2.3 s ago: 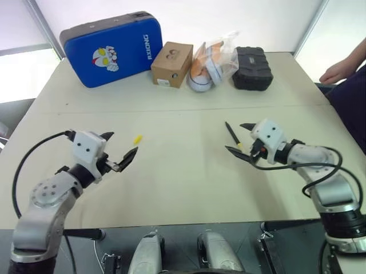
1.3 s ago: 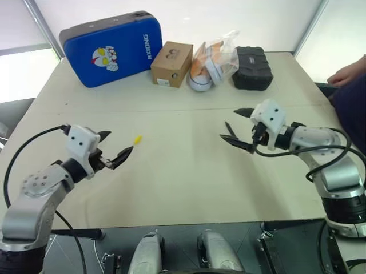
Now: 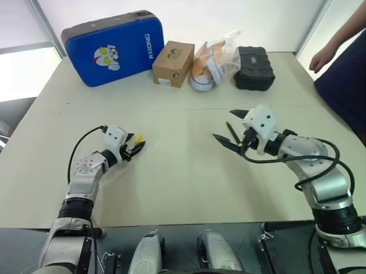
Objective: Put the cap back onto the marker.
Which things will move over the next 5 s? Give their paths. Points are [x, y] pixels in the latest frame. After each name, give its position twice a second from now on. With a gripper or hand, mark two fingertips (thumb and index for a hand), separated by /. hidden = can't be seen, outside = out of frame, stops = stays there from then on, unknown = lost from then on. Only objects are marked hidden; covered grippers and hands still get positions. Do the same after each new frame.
yellow marker cap: [137, 139] [139, 143] [143, 146] [144, 147] [146, 148] [155, 148] [168, 147] [168, 147] [168, 149] [168, 152] [167, 154]
black marker: [235, 137] [235, 137] [235, 137] [235, 137] [229, 138] [217, 139] [202, 140] [199, 143] stops
left gripper: [134, 134]/[146, 141] [140, 140]/[143, 143] [144, 143]/[147, 146] [145, 143]/[148, 147] [147, 145]/[151, 149] [157, 145]/[160, 150] [170, 144]/[173, 150] [171, 144]/[173, 150] [171, 145]/[173, 151] [171, 149]/[173, 154] [171, 151]/[173, 157]
right gripper: [229, 111]/[212, 134] [233, 118]/[216, 137] [236, 132]/[221, 141] [235, 138]/[227, 141] [231, 138]/[227, 141] [221, 138]/[220, 142] [208, 137]/[209, 143] [205, 140]/[206, 146] stops
human hand: [315, 73]/[311, 69] [312, 72]/[307, 69] [315, 71]/[310, 69] [318, 74]/[313, 71] [321, 73]/[316, 71] [322, 68]/[318, 66] [321, 63]/[316, 61] [313, 68]/[306, 67] stops

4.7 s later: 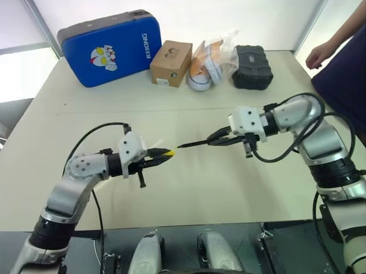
yellow marker cap: [168, 154] [167, 155] [167, 155] [168, 154] [169, 155] [170, 155] [169, 157] [171, 160] [173, 162] [170, 158] [186, 148]
black marker: [200, 143] [200, 144] [200, 146] [200, 147] [199, 148] [199, 150] [197, 152] [197, 154] [197, 156] [194, 153] [208, 148]
left gripper: [172, 150]/[173, 156] [171, 151]/[173, 157] [171, 151]/[173, 157] [171, 151]/[173, 156] [172, 151]/[174, 157] [173, 152]/[174, 158] [172, 154]/[174, 159] [175, 156]/[176, 162] [177, 158]/[178, 164] [175, 152]/[178, 162] [175, 143]/[182, 165]
right gripper: [206, 139]/[208, 145] [206, 140]/[208, 146] [206, 142]/[207, 147] [206, 143]/[207, 149] [206, 144]/[207, 150] [206, 145]/[207, 151] [205, 148]/[206, 154] [203, 150]/[204, 156] [202, 152]/[204, 158] [199, 150]/[200, 156] [212, 145]/[212, 151]
human hand: [313, 68]/[308, 66] [312, 66]/[307, 63] [309, 66]/[304, 63] [307, 65]/[303, 62] [308, 65]/[304, 63] [309, 66]/[305, 63] [308, 69]/[303, 67] [312, 70]/[307, 68] [317, 73]/[310, 70] [327, 82]/[320, 80] [337, 90]/[330, 88]

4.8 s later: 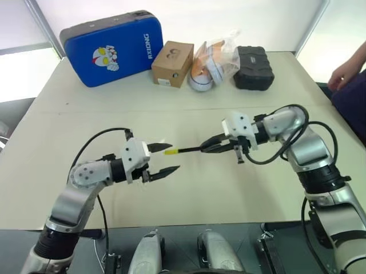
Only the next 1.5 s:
yellow marker cap: [171, 152] [210, 143] [248, 134] [272, 128]
black marker: [195, 149] [226, 146] [258, 143] [277, 142]
left gripper: [173, 145]/[180, 166] [178, 141]/[185, 164] [182, 137]/[191, 163] [184, 136]/[193, 164]
right gripper: [200, 146]/[201, 152] [230, 144]/[229, 149] [261, 142]/[257, 145] [281, 141]/[274, 148]

